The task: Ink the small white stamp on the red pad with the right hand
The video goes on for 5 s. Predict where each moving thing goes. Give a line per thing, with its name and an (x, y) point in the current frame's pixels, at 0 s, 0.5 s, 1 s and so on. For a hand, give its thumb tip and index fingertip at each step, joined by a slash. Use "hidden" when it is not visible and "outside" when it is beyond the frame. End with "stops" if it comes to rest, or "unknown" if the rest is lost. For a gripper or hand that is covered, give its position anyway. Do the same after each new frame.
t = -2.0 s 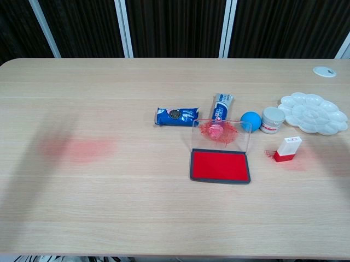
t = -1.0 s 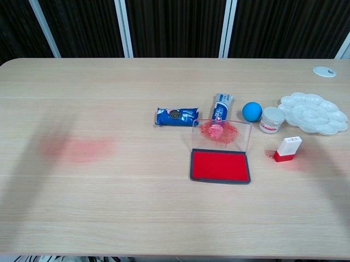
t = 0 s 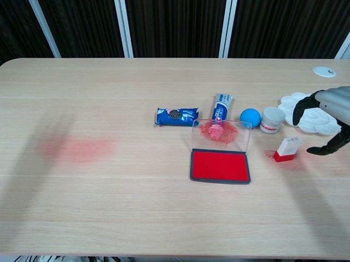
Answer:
small white and red stamp: (287, 150) (287, 150) (287, 150) (287, 150) (287, 150) (289, 148) (289, 151) (271, 159) (233, 162) (220, 156) (220, 158)
right robot hand: (308, 150)/(295, 124) (297, 152)/(286, 132) (290, 152)/(282, 136) (287, 153)/(281, 141) (287, 153)/(282, 142) (288, 150)/(284, 140) (289, 153)/(284, 143) (270, 161)/(265, 150) (230, 164)/(225, 152) (218, 159)/(214, 146) (218, 161)/(214, 149)

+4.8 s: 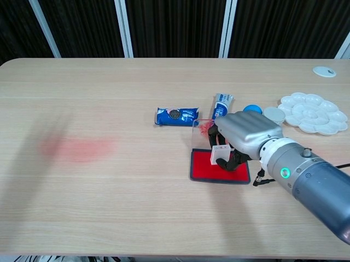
small white and red stamp: (220, 158) (220, 158) (219, 155) (219, 157) (219, 160) (239, 148) (275, 131) (294, 136) (292, 143) (290, 149) (290, 151)
right robot hand: (218, 161)/(214, 148) (217, 161)/(213, 149) (216, 158)/(212, 146) (216, 160)/(212, 147) (217, 163)/(213, 150) (237, 150)/(233, 138) (273, 134)/(270, 121) (293, 139)/(289, 128) (292, 145)/(289, 135) (290, 151)/(287, 140) (290, 154)/(286, 143)

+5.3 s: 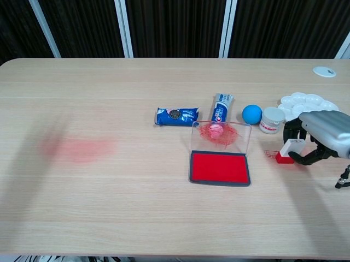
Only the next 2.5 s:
right robot hand: (290, 154)/(287, 143) (292, 154)/(288, 145) (292, 156)/(289, 145) (292, 156)/(288, 145) (294, 157)/(286, 143) (297, 161)/(281, 122)

